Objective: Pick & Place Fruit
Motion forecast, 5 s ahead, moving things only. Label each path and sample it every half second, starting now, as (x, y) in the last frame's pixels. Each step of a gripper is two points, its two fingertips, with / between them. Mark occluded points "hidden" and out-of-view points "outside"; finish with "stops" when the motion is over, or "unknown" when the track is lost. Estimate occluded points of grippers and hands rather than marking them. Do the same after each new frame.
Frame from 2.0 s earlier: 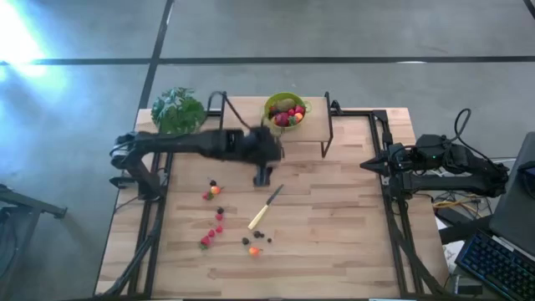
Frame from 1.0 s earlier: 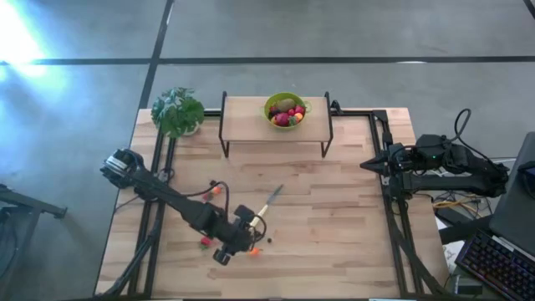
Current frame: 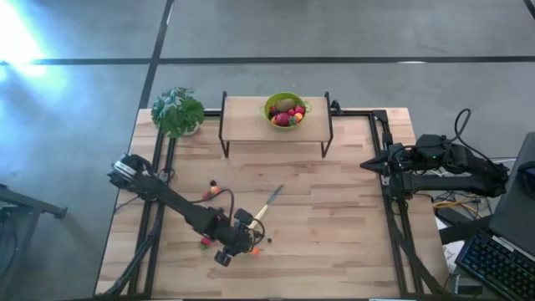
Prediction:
robot's left gripper: (248, 239)/(244, 248) (247, 241)/(244, 247) (248, 214)/(246, 220) (266, 180)/(267, 185) (297, 158)/(298, 164) (290, 108)/(293, 114) (274, 102)/(278, 107) (272, 106)/(277, 113) (271, 103)/(276, 113) (275, 163)/(274, 175) (261, 224)/(256, 234)

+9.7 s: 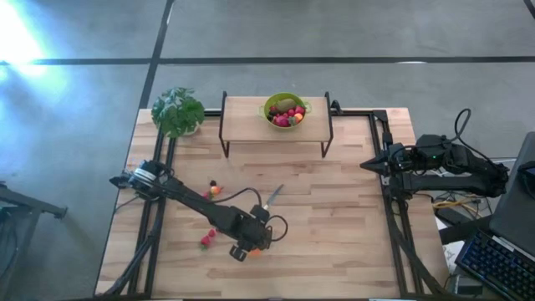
robot's left gripper: (261, 232)/(256, 242) (258, 235)/(257, 238) (258, 235)/(258, 236) (259, 231)/(259, 231) (265, 230)/(262, 236) (268, 232)/(263, 241) (268, 233)/(263, 242) (267, 233)/(263, 241) (265, 233)/(261, 239) (267, 225)/(264, 231) (280, 184)/(278, 189)

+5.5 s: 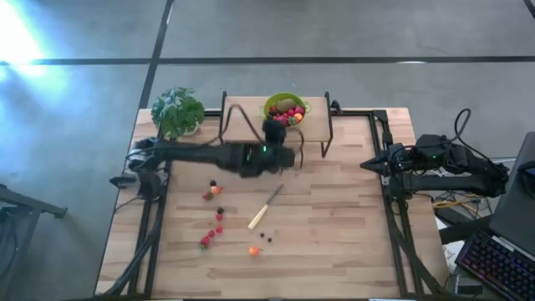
robot's left gripper: (283, 130)/(282, 136) (274, 102)/(276, 109) (271, 104)/(273, 112) (272, 104)/(274, 116) (286, 154)/(284, 166) (273, 211)/(268, 222) (267, 229)/(262, 239) (265, 233)/(261, 241) (265, 234)/(260, 241) (264, 236)/(261, 240) (263, 237)/(263, 237)

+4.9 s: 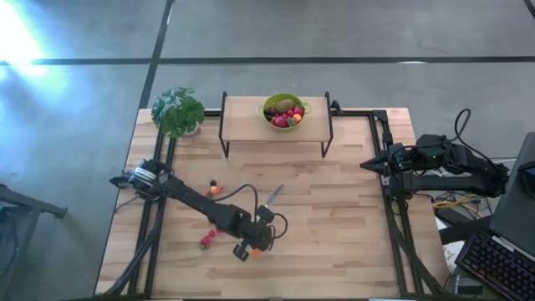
robot's left gripper: (263, 237)/(263, 237) (264, 237)/(264, 238) (270, 226)/(270, 226) (288, 192)/(288, 192) (288, 121)/(288, 121) (277, 100)/(277, 100) (280, 109)/(280, 109) (279, 108)/(281, 112) (277, 110)/(280, 117) (288, 152)/(289, 160) (281, 204)/(279, 212)

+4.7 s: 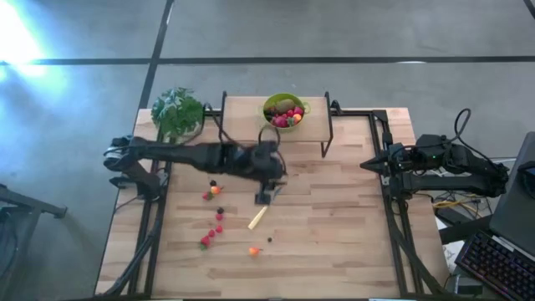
blueberry: (269, 240) (269, 240) (269, 240) (269, 240) (269, 240) hidden hidden hidden hidden hidden (286, 141)
robot's left gripper: (288, 174)/(287, 182) (276, 218)/(273, 226) (270, 225)/(265, 236) (270, 231)/(264, 243) (274, 234)/(268, 246) (274, 237)/(269, 248) (272, 239)/(269, 246) (272, 241)/(270, 244) (275, 232)/(274, 235) (292, 209)/(291, 212) (293, 164)/(293, 168)

